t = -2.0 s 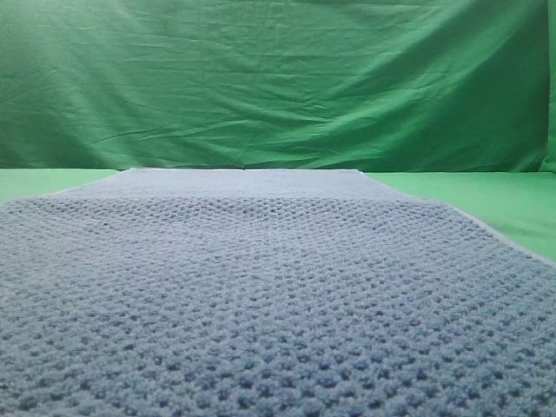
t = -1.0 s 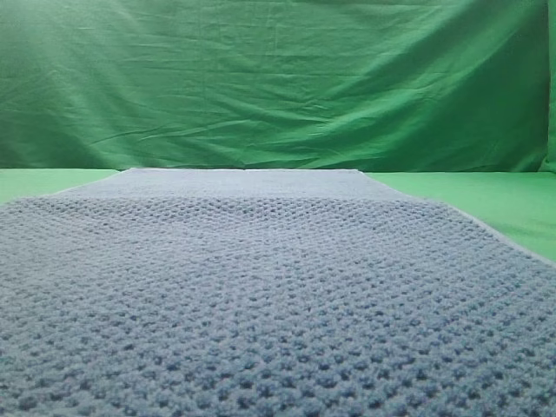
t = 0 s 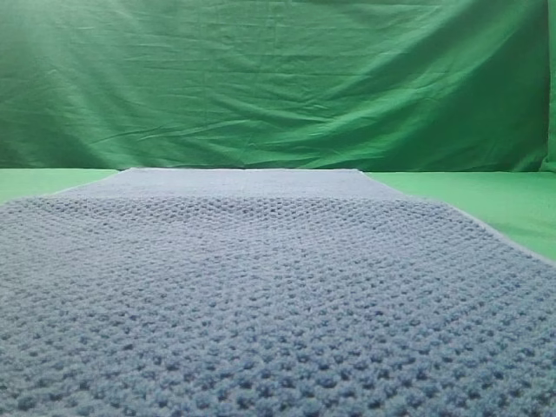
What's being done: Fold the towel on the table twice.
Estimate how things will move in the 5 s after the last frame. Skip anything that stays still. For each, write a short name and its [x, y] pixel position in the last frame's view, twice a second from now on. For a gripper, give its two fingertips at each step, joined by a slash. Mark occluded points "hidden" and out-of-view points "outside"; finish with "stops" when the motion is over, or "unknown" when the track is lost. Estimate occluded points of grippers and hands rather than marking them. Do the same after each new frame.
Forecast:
left gripper: outside outside outside outside outside outside [17, 168]/[48, 165] [0, 181]/[77, 176] [2, 203]/[77, 201] [22, 198]/[66, 200] [39, 185]/[56, 187]
right gripper: outside outside outside outside [522, 27]/[537, 31] [467, 88]/[483, 91] [409, 152]/[447, 154] [379, 183]/[465, 188] [379, 197]/[454, 204] [380, 197]/[434, 200] [401, 175]/[416, 173]

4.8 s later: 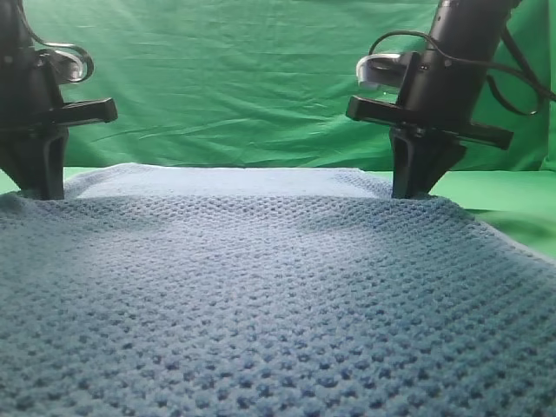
blue textured towel: [271, 291] [278, 265] [268, 155] [263, 91] [262, 85] [262, 85] [268, 87] [278, 89] [280, 92] [278, 97] [278, 103]
left gripper: [36, 199]/[54, 201] [45, 156]/[61, 161] outside outside outside outside outside outside outside outside outside
right gripper: [400, 199]/[416, 198] [403, 128]/[417, 123] outside outside outside outside outside outside outside outside outside

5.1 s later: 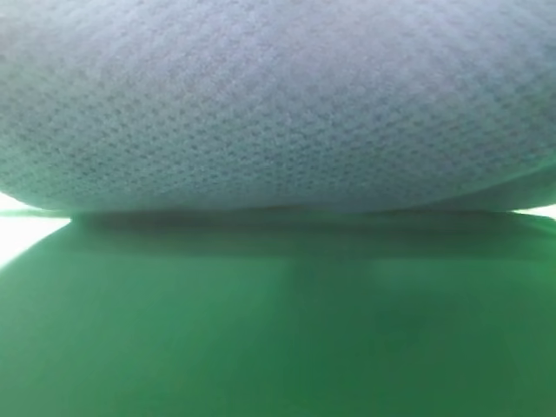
blue textured towel: [278, 103] [282, 122] [282, 141] [287, 162] [291, 184] [293, 198] [294, 203] stops
left gripper: outside [7, 36]/[19, 32] [61, 63]/[74, 58] [94, 102]/[106, 99] [128, 141]/[138, 139] [116, 152]/[161, 141] [114, 56]/[144, 48] outside outside outside outside
right gripper: outside outside [520, 31]/[531, 36] [484, 80]/[496, 82] [449, 129]/[461, 128] [416, 132]/[482, 132] [440, 53]/[498, 54] outside outside outside outside

